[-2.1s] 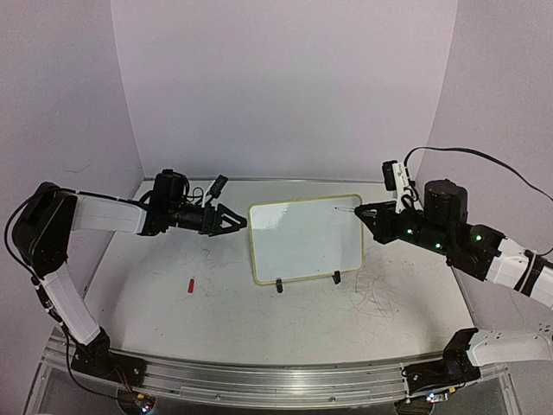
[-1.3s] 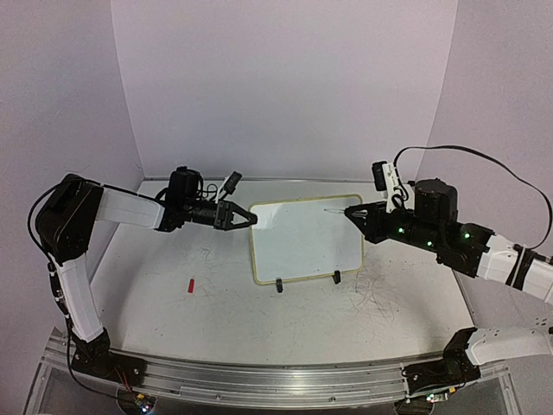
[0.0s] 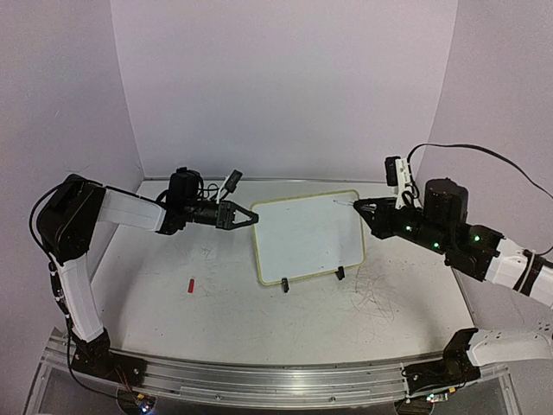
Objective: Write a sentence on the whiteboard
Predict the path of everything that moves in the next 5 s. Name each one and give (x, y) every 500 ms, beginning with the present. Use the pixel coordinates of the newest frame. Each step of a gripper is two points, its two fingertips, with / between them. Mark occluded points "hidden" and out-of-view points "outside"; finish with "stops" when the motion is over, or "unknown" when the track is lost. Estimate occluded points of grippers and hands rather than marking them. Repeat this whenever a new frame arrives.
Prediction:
white marker with red tip: (354, 205) (311, 237) (286, 242) (280, 237) (277, 233) (277, 233) (278, 232) (277, 233) (277, 233) (277, 236) (277, 241)
right gripper: (354, 202)/(353, 207) (309, 235)/(308, 240) (283, 240)/(283, 244) (276, 235)/(275, 239) (272, 231)/(271, 235) (273, 231)/(272, 235) (274, 230)/(273, 234) (273, 231)/(272, 235) (273, 231)/(272, 236) (273, 234)/(273, 239) (273, 240)/(273, 244)

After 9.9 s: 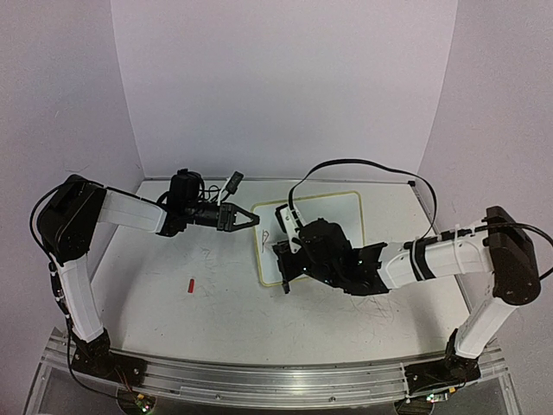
white marker with red tip: (277, 247) (279, 250) (283, 246) (285, 238) (285, 235) (285, 235) (286, 236) (287, 239) (287, 239) (287, 239) (287, 250)
right gripper: (273, 245)/(272, 249) (276, 247)/(275, 252) (279, 244)/(278, 248) (282, 235)/(281, 239) (282, 233)/(280, 237) (282, 233)/(280, 237) (283, 233)/(281, 238) (283, 237)/(282, 241) (283, 237)/(282, 241) (283, 237)/(282, 241) (283, 247)/(282, 252)

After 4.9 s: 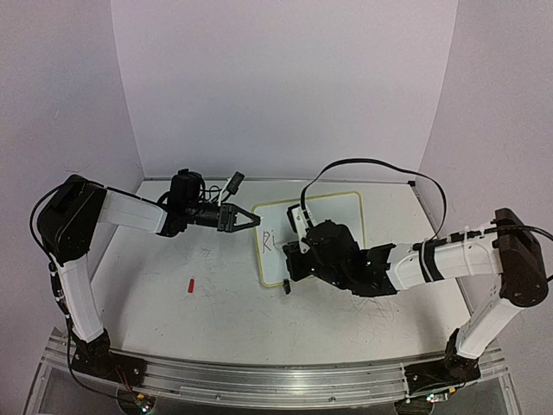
white marker with red tip: (287, 248) (288, 255) (292, 244) (292, 243) (290, 244) (290, 246) (291, 249) (293, 252) (291, 251) (295, 247) (299, 244)
right gripper: (283, 246)/(282, 250) (283, 252)/(283, 257) (288, 241)/(287, 245) (289, 240)/(288, 245) (286, 242)/(285, 246) (287, 244)/(285, 248) (288, 246)/(287, 251) (289, 249)/(288, 253) (287, 248)/(286, 252) (292, 244)/(291, 248) (296, 242)/(295, 246)

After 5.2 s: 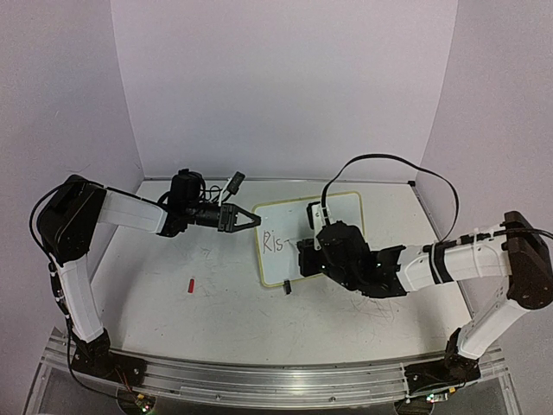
white marker with red tip: (301, 244) (301, 242) (297, 245) (299, 251) (303, 250) (306, 246) (307, 250) (308, 247) (342, 197) (332, 226) (324, 241)
right gripper: (298, 241)/(296, 246) (299, 240)/(297, 244) (295, 242)/(293, 247) (296, 248)/(294, 252) (299, 246)/(298, 250) (303, 243)/(302, 248) (303, 247)/(302, 251) (306, 244)/(304, 249) (341, 194)/(339, 199) (330, 222)/(329, 227) (321, 238)/(319, 242)

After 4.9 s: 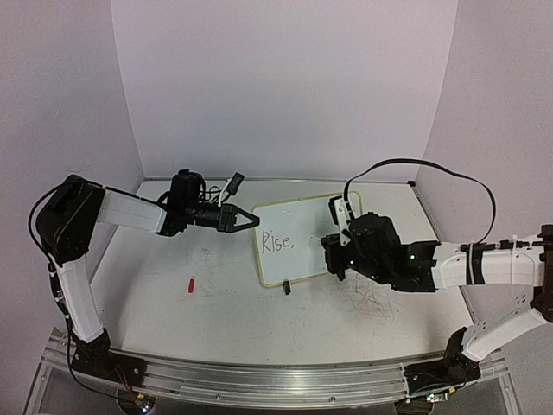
white marker with red tip: (324, 240) (322, 242) (318, 240) (314, 238) (316, 235) (314, 235) (310, 240) (311, 242) (313, 246) stops
right gripper: (321, 238)/(320, 242) (320, 239)/(318, 244) (315, 237)/(313, 242) (310, 235)/(309, 239) (314, 233)/(312, 237) (311, 233)/(309, 237) (306, 237)/(305, 242) (308, 240)/(306, 244) (309, 243)/(308, 247) stops

